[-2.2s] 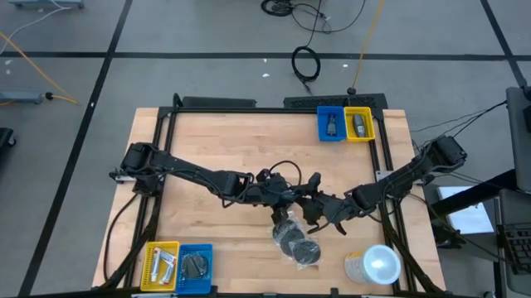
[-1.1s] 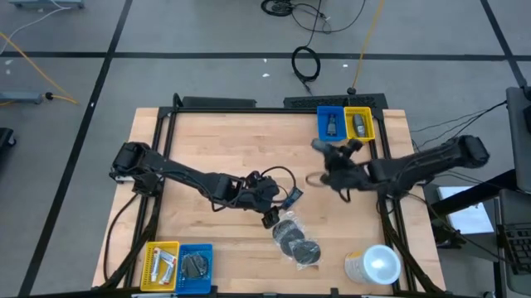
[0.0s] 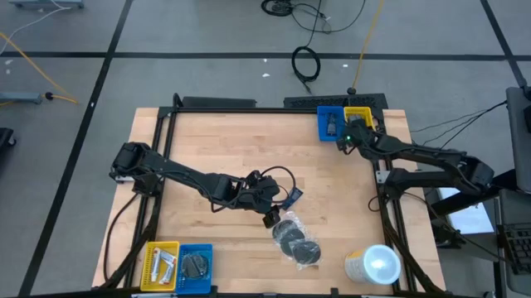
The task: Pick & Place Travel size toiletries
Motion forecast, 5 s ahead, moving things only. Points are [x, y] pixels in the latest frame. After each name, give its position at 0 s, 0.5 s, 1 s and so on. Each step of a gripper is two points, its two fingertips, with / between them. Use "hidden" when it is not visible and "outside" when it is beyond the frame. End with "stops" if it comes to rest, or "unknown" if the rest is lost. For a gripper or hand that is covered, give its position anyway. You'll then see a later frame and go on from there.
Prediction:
robot's left gripper: [277, 190]/[284, 205] [277, 189]/[284, 205] [277, 190]/[284, 205] [277, 190]/[284, 205] [278, 189]/[285, 204] [278, 192]/[287, 204] [280, 193]/[289, 205] [279, 195]/[288, 206] [281, 197]/[287, 206] [283, 202]/[286, 207] [278, 187]/[281, 193]
robot's right gripper: [352, 129]/[360, 127] [352, 123]/[360, 121] [353, 120]/[365, 118] [343, 123]/[352, 121] [317, 152]/[321, 145] [312, 162]/[316, 154] stops

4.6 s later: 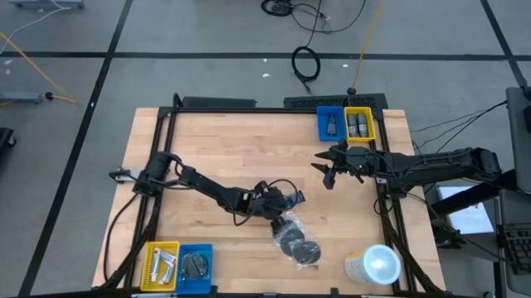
dark blue tube: [292, 199] [288, 186] [289, 183] [293, 184] [296, 183] [298, 177] [301, 166] [304, 156] [322, 137] [338, 120] [332, 119]
robot's left gripper: [283, 200]/[286, 205] [277, 186]/[280, 191] [278, 184]/[280, 190] [283, 183]/[285, 189] [285, 183]/[287, 189] [287, 180]/[289, 186] [285, 177]/[289, 188] [272, 169]/[282, 185] [277, 177]/[285, 192] [286, 179]/[293, 195] [287, 181]/[293, 197]
robot's right gripper: [312, 162]/[315, 154] [310, 167]/[313, 159] [308, 177]/[308, 169] [308, 179]/[308, 172] [308, 178]/[308, 172] [308, 176]/[308, 174] [308, 178]/[308, 178] [312, 163]/[312, 163] [333, 129]/[333, 129] [344, 121]/[344, 121] [336, 119]/[336, 119]

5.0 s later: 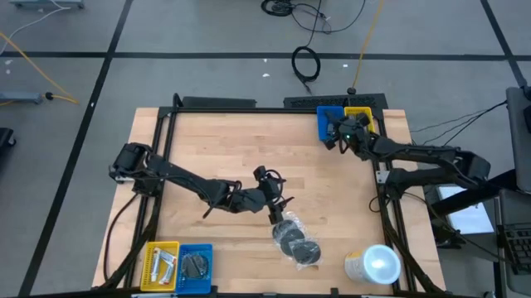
robot's left gripper: [287, 181]/[293, 197] [287, 181]/[293, 197] [286, 181]/[292, 197] [286, 181]/[292, 197] [284, 181]/[290, 197] [284, 181]/[290, 197] [284, 182]/[290, 197] [284, 185]/[290, 201] [285, 190]/[290, 206] [285, 195]/[289, 211] [285, 195]/[289, 211]
robot's right gripper: [336, 119]/[336, 119] [334, 117]/[335, 117] [333, 116]/[336, 113] [326, 118]/[331, 114] [310, 181]/[310, 175] [311, 215]/[310, 210] [302, 225]/[301, 220] [301, 226]/[301, 221] [299, 226]/[299, 221] [297, 230]/[296, 225] [297, 231]/[296, 226]

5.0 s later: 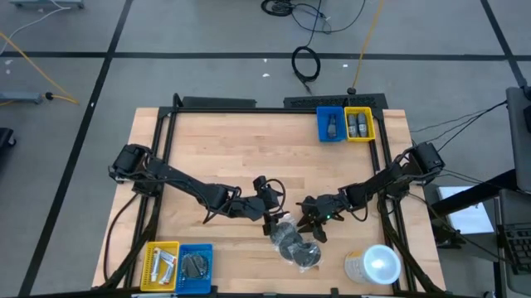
plastic-wrapped dark disc: [283, 234] [283, 234] [283, 234] [281, 236] [277, 239] [274, 241] stops
plastic-wrapped dark disc: [291, 246] [291, 247] [291, 247] [290, 248] [289, 248] [287, 249] [292, 231] [292, 217] [291, 208] [289, 204] [286, 205]
robot's left gripper: [285, 195]/[289, 211] [285, 195]/[289, 211] [285, 195]/[289, 211] [285, 194]/[289, 211] [284, 194]/[288, 211] [284, 194]/[288, 211] [286, 194]/[290, 211] [287, 197]/[291, 213] [287, 197]/[291, 214] [287, 197]/[291, 214] [288, 208]/[288, 209]
robot's right gripper: [297, 231]/[296, 226] [297, 231]/[296, 226] [297, 232]/[296, 227] [289, 240]/[288, 235] [291, 243]/[291, 243] [291, 239]/[291, 239] [296, 220]/[296, 220] [297, 211]/[297, 211] [293, 205]/[293, 205] [290, 199]/[290, 199] [291, 199]/[291, 199]

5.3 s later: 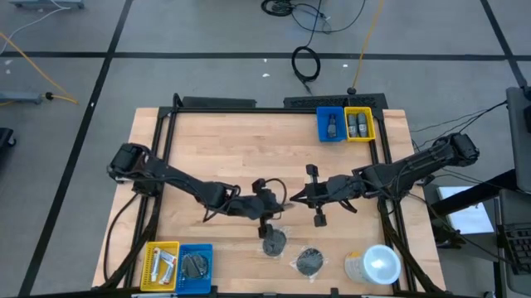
plastic-wrapped dark disc: [284, 207] [246, 231] [217, 253] [197, 270] [197, 269] [197, 268] [197, 267] stops
robot's left gripper: [283, 209]/[283, 210] [249, 228]/[249, 229] [215, 261]/[215, 261] [195, 269]/[196, 270] [194, 270]/[195, 271] [192, 267]/[194, 269] [193, 260]/[197, 264] [210, 233]/[214, 239] [240, 226]/[243, 232] [258, 241]/[259, 247] [266, 243]/[267, 249]
robot's right gripper: [290, 199]/[290, 199] [292, 202]/[291, 196] [293, 202]/[292, 197] [293, 202]/[292, 197] [293, 202]/[293, 197] [294, 202]/[293, 197] [294, 203]/[293, 197] [297, 206]/[297, 201] [303, 223]/[302, 218] [299, 227]/[298, 222] [299, 227]/[298, 222]

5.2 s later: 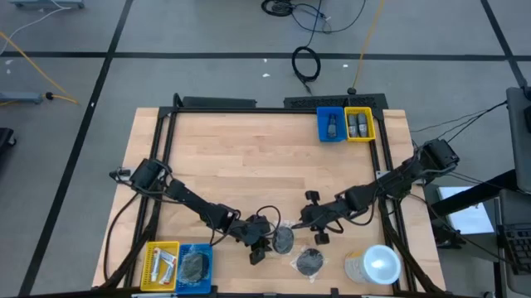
robot's left gripper: [267, 243]/[268, 248] [269, 240]/[270, 246] [270, 239]/[272, 245] [270, 239]/[272, 245] [272, 235]/[274, 241] [276, 231]/[277, 237] stops
robot's right gripper: [300, 226]/[299, 221] [301, 219]/[301, 215] [301, 226]/[299, 221] [309, 230]/[307, 225] [302, 237]/[301, 232] [300, 237]/[298, 231] [300, 238]/[297, 232] [307, 248]/[304, 242] [303, 251]/[300, 244] [297, 249]/[294, 244] [297, 241]/[297, 241]

